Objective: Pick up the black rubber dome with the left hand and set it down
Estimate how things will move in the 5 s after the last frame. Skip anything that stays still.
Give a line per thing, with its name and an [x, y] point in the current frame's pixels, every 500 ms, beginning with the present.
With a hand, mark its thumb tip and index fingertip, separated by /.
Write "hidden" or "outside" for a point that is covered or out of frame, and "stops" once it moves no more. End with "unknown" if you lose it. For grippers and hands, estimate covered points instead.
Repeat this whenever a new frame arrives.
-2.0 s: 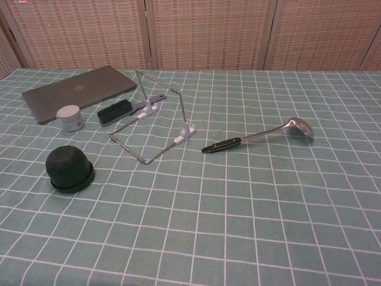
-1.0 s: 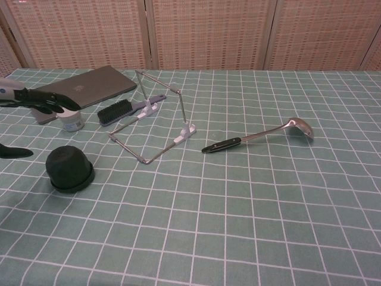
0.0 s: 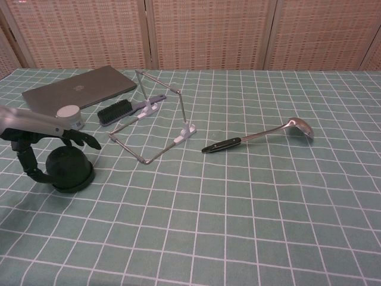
black dome cup: [68, 167] [68, 167] [68, 167] [65, 170] [56, 172] [55, 162] [57, 123] [50, 46] [68, 127] [44, 150] [20, 151]
round black dice tray: [73, 176] [73, 176] [73, 176] [69, 180] [61, 180] [62, 171] [67, 127] [67, 42] [87, 133] [52, 157] [27, 157]
five-fingered robot hand: [62, 179]/[101, 148] [65, 182]/[107, 150] [64, 184]/[102, 154] [58, 189]/[89, 169] [51, 191]/[81, 169] [53, 181]/[82, 157] [58, 135]/[82, 112] [48, 36]/[61, 26] [69, 130]/[92, 111] [41, 168]/[73, 143] [16, 170]/[47, 143]

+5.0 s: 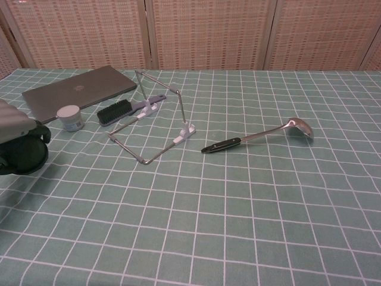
black dome cup: [20, 151] [51, 157] [58, 164] [64, 163] [61, 166] [63, 165] [64, 164] [65, 162] [55, 149] [44, 147] [40, 151]
round black dice tray: [27, 157] [58, 165] [64, 172] [70, 172] [67, 172] [68, 173] [68, 173] stops
five-fingered robot hand: [16, 170]/[47, 143] [52, 176]/[77, 150] [57, 183]/[84, 157] [61, 181]/[98, 145] [57, 184]/[95, 148] [59, 183]/[97, 147] [58, 180]/[91, 151] [58, 175]/[85, 152] [50, 162]/[74, 138] [36, 160]/[66, 127] [23, 153]/[53, 110]

